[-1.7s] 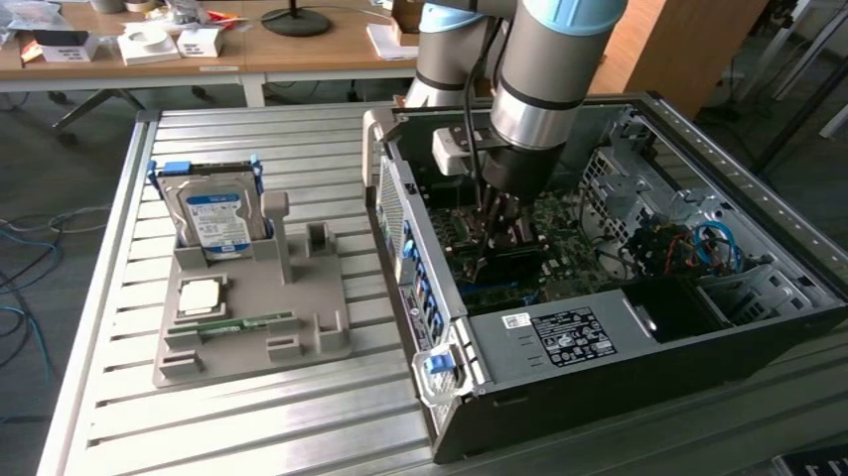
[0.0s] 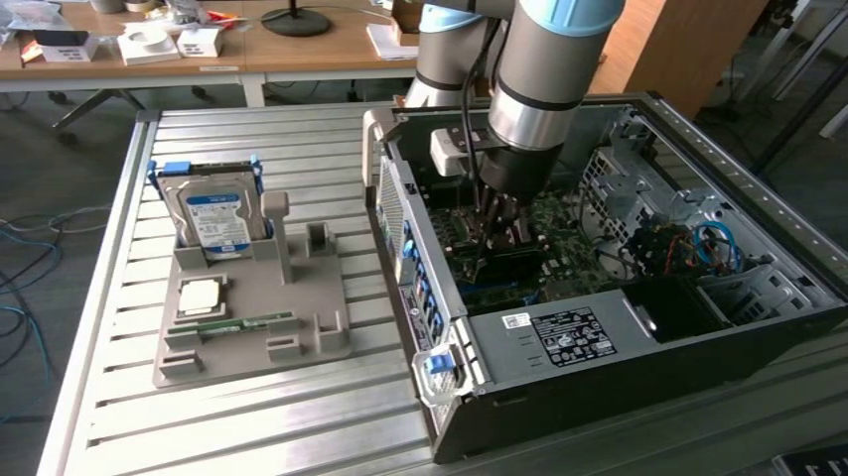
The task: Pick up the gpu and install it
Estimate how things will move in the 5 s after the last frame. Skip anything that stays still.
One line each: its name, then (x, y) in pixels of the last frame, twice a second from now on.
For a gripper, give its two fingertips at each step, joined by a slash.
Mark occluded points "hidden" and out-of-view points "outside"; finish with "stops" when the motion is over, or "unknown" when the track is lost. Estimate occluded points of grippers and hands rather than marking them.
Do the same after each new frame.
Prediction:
gripper: (488, 253)/(488, 253) (488, 252)/(489, 252) (491, 245)/(491, 246) (492, 239)/(492, 240) (495, 231)/(495, 232) (497, 223)/(497, 224) (500, 214)/(500, 215) (502, 206)/(503, 207) (504, 200)/(505, 200) stops

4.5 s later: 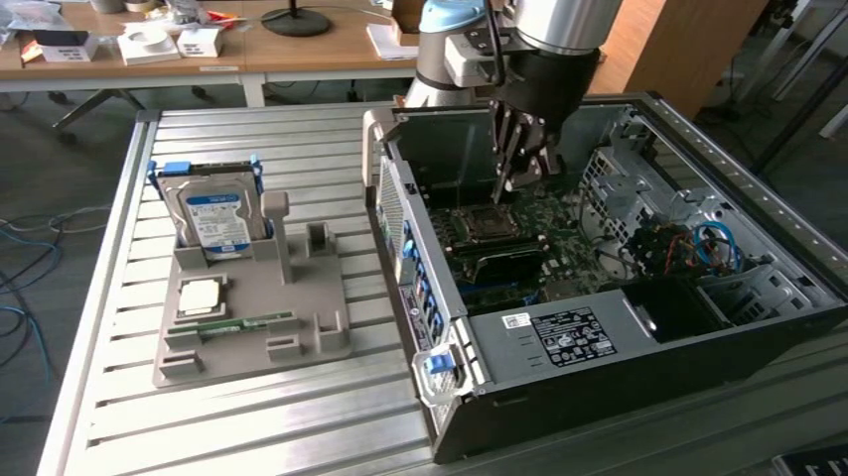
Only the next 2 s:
gripper: (505, 199)/(505, 200) (508, 199)/(509, 199) (517, 198)/(517, 198) stops

